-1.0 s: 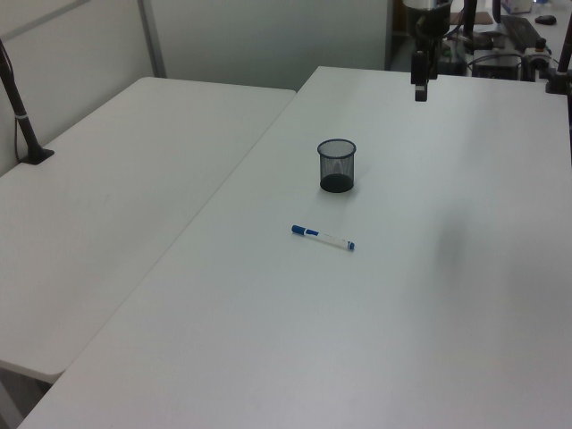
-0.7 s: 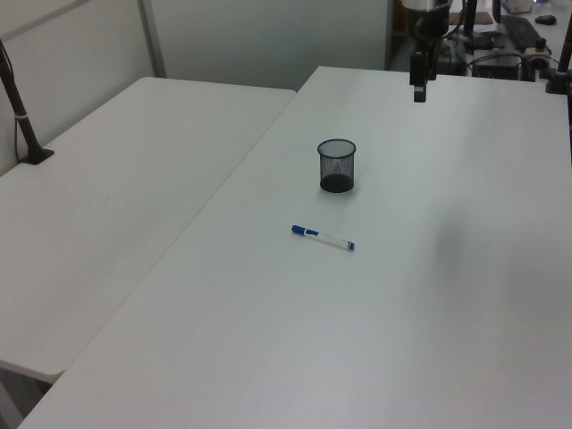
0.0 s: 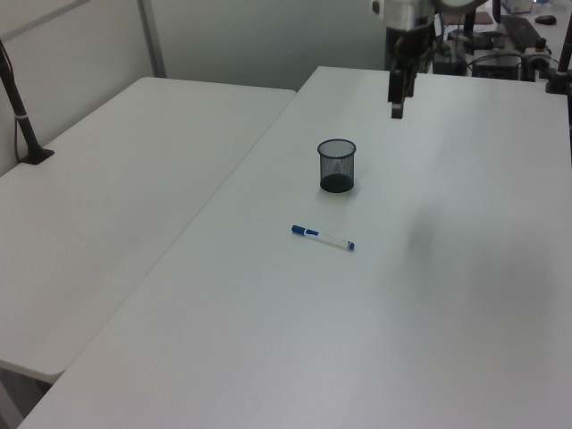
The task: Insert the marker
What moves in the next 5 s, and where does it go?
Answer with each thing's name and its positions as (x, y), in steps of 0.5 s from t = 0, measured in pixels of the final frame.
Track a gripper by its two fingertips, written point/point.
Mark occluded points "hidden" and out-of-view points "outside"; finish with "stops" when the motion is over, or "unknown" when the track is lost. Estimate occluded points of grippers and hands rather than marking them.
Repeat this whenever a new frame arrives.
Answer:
blue and white marker: (323, 238) (323, 238) (323, 238) (323, 238) (323, 236) (315, 204) (317, 145) (327, 125) (328, 130) (331, 146) (333, 158)
gripper: (410, 96)/(399, 116) (380, 126)/(369, 146) (345, 164)/(326, 183) (318, 206)/(302, 223) (310, 228)/(304, 234) (299, 208)/(295, 211) (300, 123)/(295, 126) (320, 111)/(316, 113) (317, 118)/(313, 120) (317, 124)/(309, 128) (322, 114)/(297, 128)

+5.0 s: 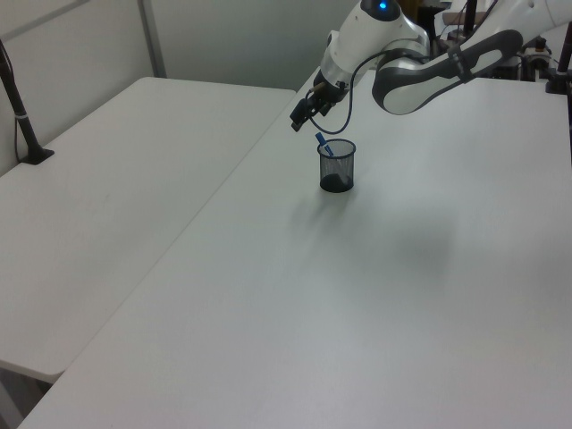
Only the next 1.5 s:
gripper: (322, 114)/(297, 128) (344, 105)/(319, 123) (396, 78)/(383, 99) (418, 70)/(405, 88)

